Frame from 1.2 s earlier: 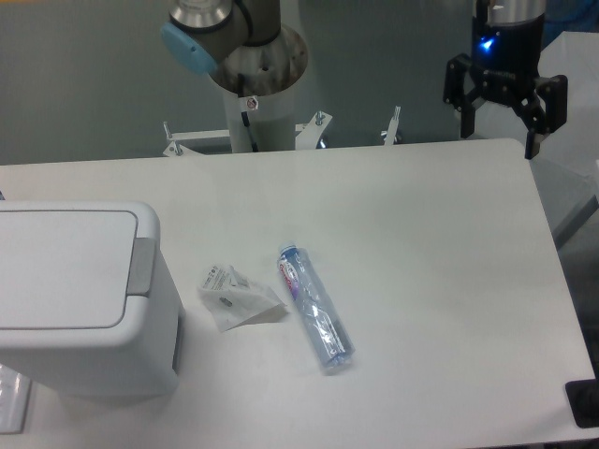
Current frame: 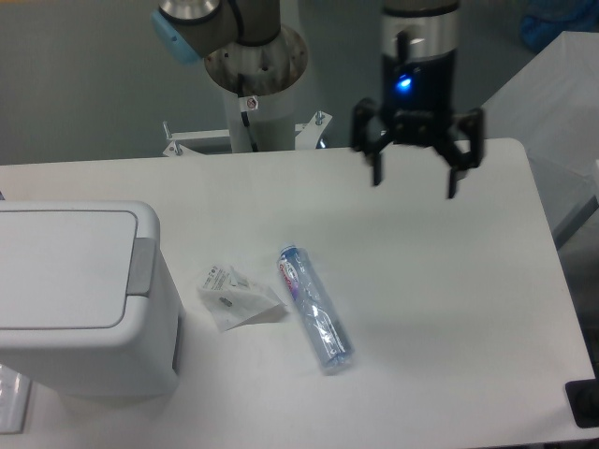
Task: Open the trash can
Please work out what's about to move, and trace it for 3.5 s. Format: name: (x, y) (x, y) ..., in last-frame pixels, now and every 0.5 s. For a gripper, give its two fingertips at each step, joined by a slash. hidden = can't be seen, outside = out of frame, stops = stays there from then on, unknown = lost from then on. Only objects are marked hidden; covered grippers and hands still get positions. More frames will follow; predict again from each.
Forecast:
white trash can lid: (64, 268) (64, 268) (64, 268) (64, 268) (64, 268) (51, 257) hidden hidden
gripper: (452, 193)/(383, 183) (343, 231)/(273, 226) (271, 257)/(198, 254) (235, 266)/(163, 262) (225, 273)/(153, 268) (219, 280)/(148, 276) (219, 282)/(148, 277) (272, 276)/(190, 274)

